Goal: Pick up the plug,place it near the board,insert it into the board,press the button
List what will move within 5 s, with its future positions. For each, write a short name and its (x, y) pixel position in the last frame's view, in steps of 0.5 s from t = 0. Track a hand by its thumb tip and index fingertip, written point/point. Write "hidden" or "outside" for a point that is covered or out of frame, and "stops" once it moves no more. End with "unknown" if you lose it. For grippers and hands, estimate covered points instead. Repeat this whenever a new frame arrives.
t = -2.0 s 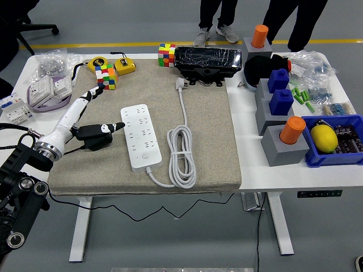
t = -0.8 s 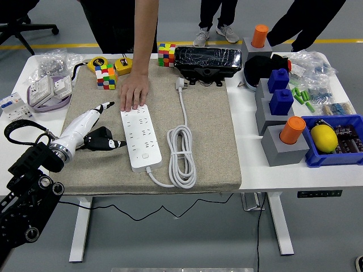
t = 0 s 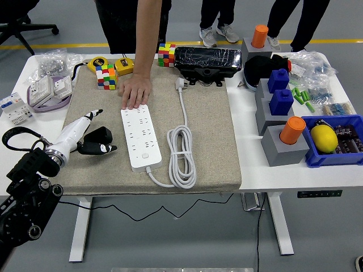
black power adapter plug: (98, 139) (98, 139) (98, 139) (98, 139) (99, 139) (99, 139) (98, 139) (98, 138) (101, 132) (109, 119) (121, 120)
five-fingered robot hand: (117, 148)/(103, 110) (113, 148)/(101, 116) (110, 150)/(100, 121) (109, 149)/(99, 124) (109, 148)/(99, 129) (109, 148)/(100, 131) (108, 147)/(100, 131) (107, 146)/(99, 130) (110, 140)/(102, 123) (119, 129)/(112, 110) (129, 131)/(126, 110)

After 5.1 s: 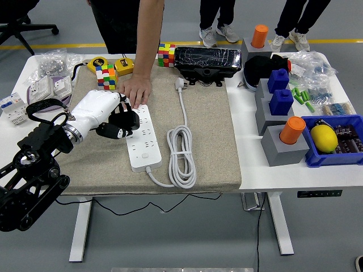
black power adapter plug: (124, 122) (124, 129) (122, 131) (121, 132) (120, 133) stops
five-fingered robot hand: (132, 133)/(130, 112) (131, 140)/(130, 119) (129, 141)/(127, 120) (127, 141)/(126, 121) (127, 142)/(126, 122) (126, 142)/(126, 123) (125, 142)/(126, 123) (124, 142)/(126, 123) (121, 141)/(128, 121) (123, 139)/(131, 118) (136, 131)/(136, 104)

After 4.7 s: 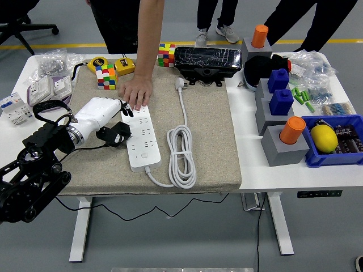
five-fingered robot hand: (124, 138)/(133, 116) (145, 126)/(138, 95) (107, 70)/(86, 54) (128, 122)/(101, 107) (139, 139)/(114, 125) (138, 144)/(112, 130) (142, 143)/(115, 129) (148, 141)/(121, 126) (153, 143)/(128, 127) (160, 144)/(137, 127) (161, 145)/(139, 127)

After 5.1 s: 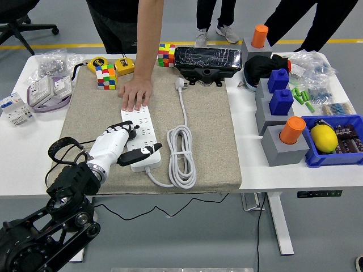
five-fingered robot hand: (161, 145)/(139, 127) (166, 148)/(155, 117) (158, 156)/(163, 126) (143, 169)/(156, 147) (139, 174)/(150, 155) (138, 172)/(149, 155) (138, 171)/(148, 155) (138, 171)/(148, 156) (138, 173)/(149, 157) (137, 172)/(148, 156) (148, 150)/(158, 134)

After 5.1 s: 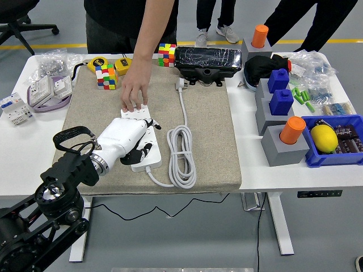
five-fingered robot hand: (151, 145)/(161, 128) (169, 156)/(158, 107) (158, 167)/(149, 121) (137, 163)/(147, 139) (135, 164)/(146, 148) (135, 166)/(145, 155) (136, 166)/(146, 156) (136, 166)/(147, 156) (137, 158)/(147, 148) (133, 131)/(141, 105) (132, 143)/(125, 97)

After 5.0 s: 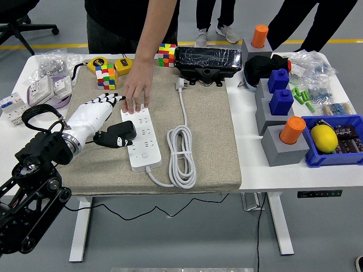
five-fingered robot hand: (132, 143)/(125, 97) (131, 143)/(124, 102) (129, 144)/(122, 107) (127, 145)/(121, 112) (129, 145)/(122, 117) (132, 142)/(123, 120) (128, 143)/(123, 122) (121, 147)/(122, 122) stops

